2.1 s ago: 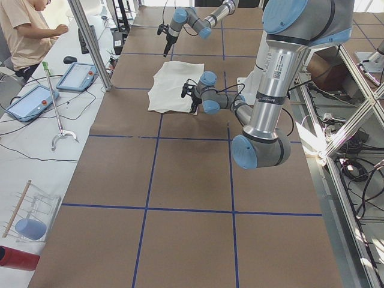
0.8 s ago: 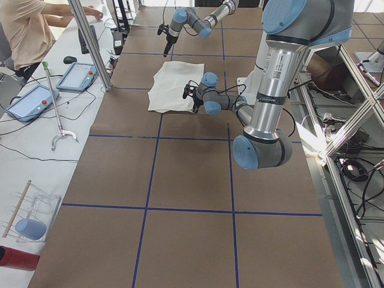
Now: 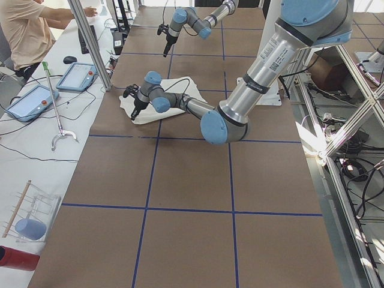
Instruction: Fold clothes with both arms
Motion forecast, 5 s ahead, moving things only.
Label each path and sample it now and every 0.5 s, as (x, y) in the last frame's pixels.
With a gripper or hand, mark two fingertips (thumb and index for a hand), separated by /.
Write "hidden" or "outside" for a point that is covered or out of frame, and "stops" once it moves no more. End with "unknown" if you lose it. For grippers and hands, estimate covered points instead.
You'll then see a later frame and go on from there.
cream cloth garment: (163, 100) (159, 102) (155, 103) (151, 105) (151, 105) (151, 105) (151, 105) (151, 105) (151, 105) (153, 103) (166, 95)
human hand on the left: (94, 10)/(98, 13) (93, 9)/(97, 12) (92, 9)/(96, 12) (92, 8)/(95, 11) (92, 10)/(96, 12) (93, 12)/(97, 14) (93, 14)/(97, 16) (68, 34)/(72, 36) (44, 54)/(47, 56) (44, 49)/(48, 51) (46, 48)/(50, 51)
human hand on the right: (88, 9)/(93, 8) (88, 8)/(92, 7) (87, 7)/(92, 6) (86, 6)/(91, 5) outside outside outside outside (55, 34)/(58, 37) (59, 35)/(62, 37) (53, 42)/(57, 44)
robot's left gripper: (133, 120)/(133, 119) (116, 117)/(118, 116) (117, 111)/(126, 104) (120, 106)/(131, 99) (121, 111)/(133, 103) (121, 112)/(134, 104) (122, 112)/(134, 104) (122, 112)/(134, 105) (122, 113)/(135, 105) stops
robot's right gripper: (165, 56)/(168, 49) (165, 56)/(168, 49) (164, 57)/(167, 51) (162, 61)/(165, 54) (160, 75)/(165, 69) (168, 83)/(172, 78) (172, 85)/(175, 82) (173, 86)/(176, 83) (174, 85)/(175, 84) (176, 81)/(176, 81) (193, 75)/(193, 75)

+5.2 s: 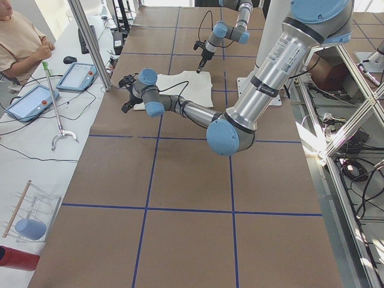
human hand on the left: (47, 48)/(51, 52) (46, 48)/(51, 52) (45, 47)/(49, 51) (32, 36)/(33, 37) (18, 25)/(16, 23) (9, 17)/(6, 14) (11, 17)/(7, 14) (11, 15)/(7, 13) (9, 14)/(5, 10) stops
robot's left gripper: (126, 112)/(137, 103) (135, 110)/(145, 100) (166, 108)/(171, 95) (195, 110)/(195, 98) (206, 108)/(205, 101) (212, 107)/(210, 100) (213, 106)/(212, 101) (213, 106)/(212, 102) (214, 106)/(214, 104) (214, 104)/(214, 104) (214, 100)/(214, 99)
robot's right gripper: (197, 73)/(197, 72) (196, 68)/(197, 65) (189, 59)/(191, 54) (187, 54)/(189, 50) (186, 53)/(188, 50) (186, 53)/(188, 50) (187, 53)/(189, 50) (187, 53)/(189, 50) (187, 53)/(189, 50) (186, 54)/(189, 51) (190, 65)/(196, 61)

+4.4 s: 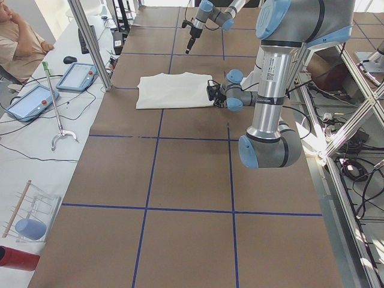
cream cloth garment: (175, 91) (175, 91) (174, 91) (174, 91) (174, 91) (174, 91) (174, 91) (174, 91) (174, 91) (174, 91) (183, 88)
robot's left gripper: (214, 105)/(214, 104) (214, 101)/(214, 100) (214, 98)/(214, 98) (213, 97)/(212, 96) (212, 96)/(212, 96) (212, 97)/(212, 96) (213, 97)/(212, 96) (213, 97)/(213, 96) (213, 97)/(213, 96) (213, 97)/(213, 96) (215, 89)/(215, 89)
robot's right gripper: (186, 54)/(189, 50) (188, 62)/(194, 58) (197, 71)/(201, 68) (200, 74)/(204, 70) (201, 75)/(204, 72) (201, 75)/(204, 73) (201, 75)/(204, 73) (200, 76)/(203, 73) (200, 76)/(203, 74) (201, 75)/(201, 75) (203, 70)/(203, 70)

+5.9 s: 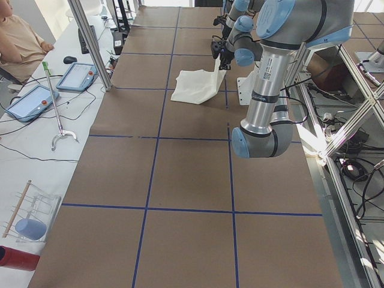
cream cloth garment: (199, 84) (196, 85) (193, 86) (190, 86) stops
human hand on the right: (48, 47)/(52, 49) (38, 36)/(40, 36) (29, 26)/(27, 23) (19, 16)/(15, 10) (28, 10)/(23, 4) (29, 10)/(24, 5) (29, 9)/(24, 4) (28, 11)/(24, 5) (26, 14)/(22, 9) stops
robot's left gripper: (220, 70)/(220, 69) (194, 69)/(194, 68) (179, 76)/(179, 76) (174, 87)/(174, 86) (174, 88)/(175, 81) (177, 90)/(181, 79) (177, 91)/(181, 80) (177, 91)/(181, 80) (178, 92)/(182, 80) (183, 96)/(188, 84) (190, 99)/(195, 87)
robot's right gripper: (219, 52)/(219, 52) (202, 56)/(202, 56) (188, 62)/(188, 62) (181, 69)/(182, 69) (177, 67)/(180, 64) (181, 68)/(185, 62) (187, 79)/(190, 71) (175, 77)/(178, 68) (160, 68)/(164, 61) (158, 59)/(162, 53) (159, 58)/(163, 53)

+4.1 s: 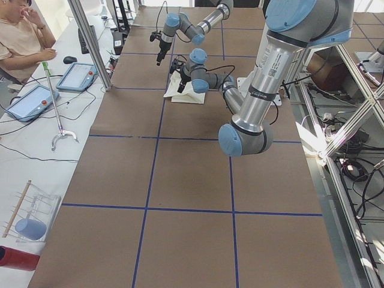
robot's left gripper: (178, 92)/(183, 80) (184, 98)/(190, 86) (191, 98)/(196, 88) (195, 97)/(195, 96) (195, 97)/(197, 93) (194, 95)/(197, 82) (198, 94)/(199, 80) (197, 100)/(198, 87) (198, 100)/(199, 87) (192, 93)/(194, 80) (176, 91)/(181, 79)
robot's right gripper: (159, 65)/(163, 59) (159, 58)/(162, 53) (159, 58)/(163, 53) (159, 58)/(163, 52) (159, 57)/(163, 52) (159, 57)/(163, 52) (159, 58)/(163, 52) (160, 58)/(163, 52) (160, 58)/(164, 52) (161, 57)/(164, 52) (164, 46)/(166, 39)

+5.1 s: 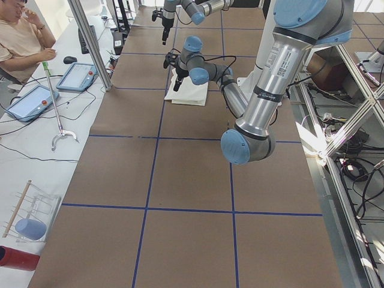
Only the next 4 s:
robot's left gripper: (173, 91)/(179, 79) (152, 98)/(162, 89) (143, 131)/(156, 121) (150, 158)/(162, 143) (160, 172)/(170, 156) (162, 188)/(171, 169) (167, 196)/(174, 175) (176, 206)/(181, 185) (177, 209)/(182, 188)
robot's right gripper: (164, 43)/(166, 36) (169, 22)/(169, 15) (186, 11)/(186, 5) (195, 9)/(196, 4) (198, 7)/(198, 2) (195, 7)/(194, 2) stops

